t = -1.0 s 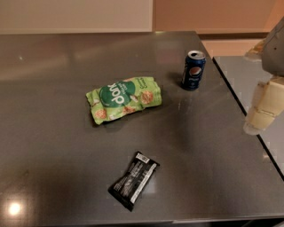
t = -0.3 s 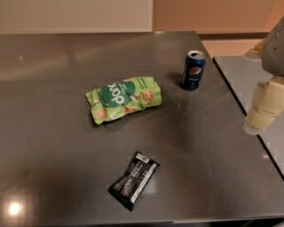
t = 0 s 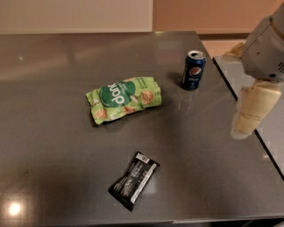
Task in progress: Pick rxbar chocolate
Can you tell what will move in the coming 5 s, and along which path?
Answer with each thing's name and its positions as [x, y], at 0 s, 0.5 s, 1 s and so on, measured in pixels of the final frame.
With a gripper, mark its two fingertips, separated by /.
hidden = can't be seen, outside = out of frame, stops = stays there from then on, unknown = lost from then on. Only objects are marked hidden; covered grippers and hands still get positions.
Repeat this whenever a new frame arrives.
black rxbar chocolate bar: [134, 180] [134, 180] [134, 180] [134, 180] [134, 180] [134, 180] [134, 180] [133, 180] [129, 180] [139, 162] [151, 140]
robot gripper: [223, 56]/[236, 137] [180, 68]/[216, 149] [150, 80]/[198, 162] [125, 100]/[182, 172] [113, 118]/[175, 181] [108, 135]/[172, 190] [111, 157]/[164, 199] [119, 168]/[158, 196] [121, 169]/[143, 186] [132, 151]/[153, 170] [145, 128]/[164, 149]

